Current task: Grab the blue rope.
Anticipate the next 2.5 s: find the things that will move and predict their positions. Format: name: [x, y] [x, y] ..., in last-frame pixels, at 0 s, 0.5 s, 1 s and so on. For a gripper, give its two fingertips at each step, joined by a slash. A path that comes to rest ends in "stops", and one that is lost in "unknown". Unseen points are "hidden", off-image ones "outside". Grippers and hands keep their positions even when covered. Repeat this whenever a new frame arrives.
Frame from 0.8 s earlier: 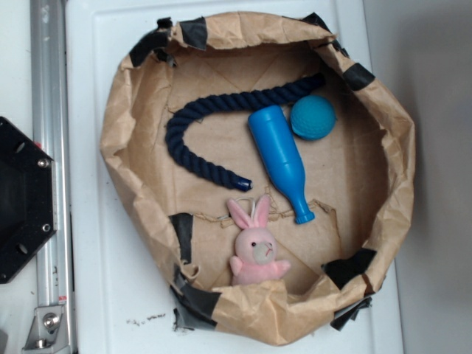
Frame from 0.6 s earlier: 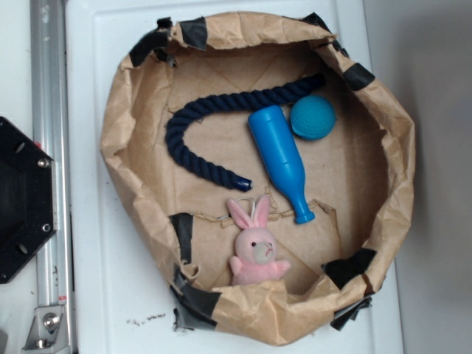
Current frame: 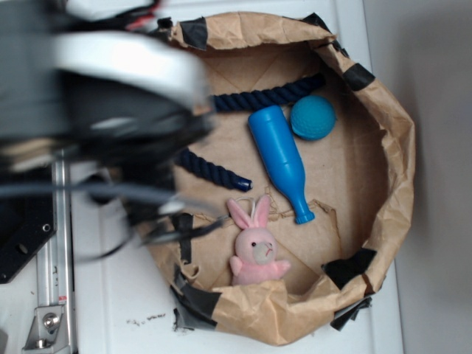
blue plastic bottle: [280, 157] [280, 157] [280, 157] [291, 155] stops
teal dimpled ball: [313, 118] [313, 118] [313, 118] [317, 119] [327, 128] [327, 132]
black robot gripper: [140, 162]/[144, 111] [207, 134]/[210, 87] [227, 122]/[229, 80] [249, 114]/[248, 77] [255, 108]/[253, 85] [245, 104]/[244, 88]

